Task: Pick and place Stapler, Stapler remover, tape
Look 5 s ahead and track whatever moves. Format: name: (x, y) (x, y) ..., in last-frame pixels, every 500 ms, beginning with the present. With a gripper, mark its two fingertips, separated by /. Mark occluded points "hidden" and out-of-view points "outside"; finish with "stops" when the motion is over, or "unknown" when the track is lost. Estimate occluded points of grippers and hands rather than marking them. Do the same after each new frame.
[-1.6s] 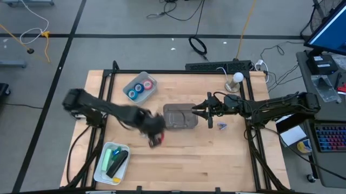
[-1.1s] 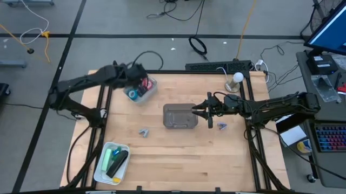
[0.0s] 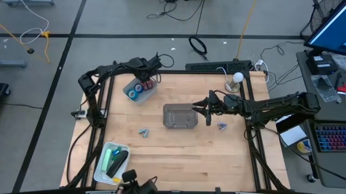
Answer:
robot's left gripper: (144, 77)/(144, 78) (143, 75)/(144, 76) (144, 77)/(144, 79) (140, 77)/(143, 81) (145, 78)/(148, 82) (148, 108)/(149, 114) (139, 127)/(141, 132) (137, 125)/(140, 130) (138, 125)/(141, 129) (133, 126)/(136, 129) (134, 127)/(137, 131)

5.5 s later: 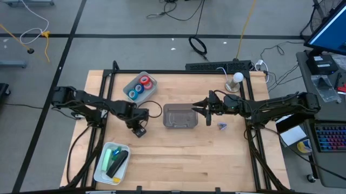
light blue staple remover: hidden hidden (159, 116) hidden hidden hidden hidden hidden (175, 117) stops
robot's left gripper: (135, 128)/(138, 131) (138, 133)/(139, 133) (153, 122)/(153, 123) (170, 103)/(171, 104) (173, 110)/(173, 111) (172, 113)/(173, 114) (173, 111)/(176, 115) (164, 90)/(167, 93) (151, 108)/(154, 110) (158, 113)/(161, 115) (160, 117)/(163, 119)
robot's right gripper: (192, 108)/(193, 104) (192, 108)/(193, 104) (192, 108)/(193, 104) (192, 108)/(193, 104) (192, 108)/(193, 105) (192, 108)/(193, 105) (192, 108)/(193, 105) (195, 108)/(196, 104) (203, 107)/(204, 103) stops

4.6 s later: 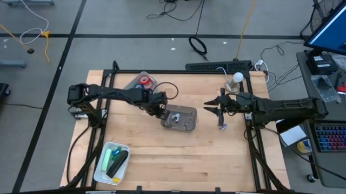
dark grey translucent container: (179, 118) (181, 119) (182, 120) (181, 121) (179, 122) (181, 123) (184, 124) stops
robot's left gripper: (159, 114)/(162, 115) (162, 118)/(165, 120) (165, 125)/(168, 126) (160, 119)/(163, 121) (159, 119)/(163, 120) (163, 123)/(167, 124) (167, 127)/(170, 128) (166, 129)/(169, 129) (161, 115)/(164, 117) (151, 101)/(154, 103) (147, 103)/(148, 104)
robot's right gripper: (204, 107)/(204, 104) (204, 107)/(204, 104) (204, 107)/(204, 104) (204, 108)/(205, 104) (211, 107)/(211, 103) (211, 108)/(211, 105) (211, 108)/(211, 105) (213, 110)/(213, 107) (216, 120)/(216, 117) (229, 131)/(230, 129) (225, 131)/(225, 129)

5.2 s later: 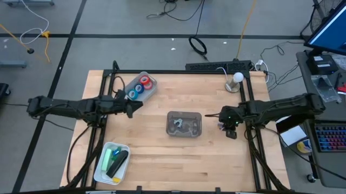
purple staple remover: (222, 126) (222, 126) hidden hidden hidden hidden hidden hidden hidden hidden (196, 116)
robot's right gripper: (223, 131)/(223, 128) (223, 131)/(224, 128) (220, 130)/(220, 130) (219, 129)/(219, 129) (219, 131)/(220, 129) (219, 131)/(220, 128) (218, 129)/(218, 127) (217, 130)/(217, 128) (216, 129)/(217, 128) (216, 129)/(216, 129) (203, 115)/(203, 115)

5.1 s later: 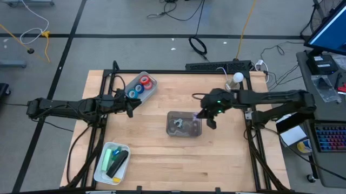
purple staple remover: (196, 116) (191, 124) stops
robot's left gripper: (141, 100)/(143, 102) (141, 100)/(143, 102) (141, 100)/(143, 102) (141, 100)/(143, 102) (141, 100)/(143, 102) (141, 100)/(143, 102) (143, 107)/(144, 110) (139, 109)/(139, 112) (136, 110)/(136, 114) stops
robot's right gripper: (198, 116)/(198, 116) (191, 123)/(191, 123) (189, 124)/(189, 124) (189, 123)/(189, 123) (188, 124)/(188, 124) (188, 126)/(188, 124) (192, 117)/(192, 115) (208, 118)/(208, 116) (218, 115)/(218, 113) (215, 117)/(215, 116) (214, 119)/(214, 118)

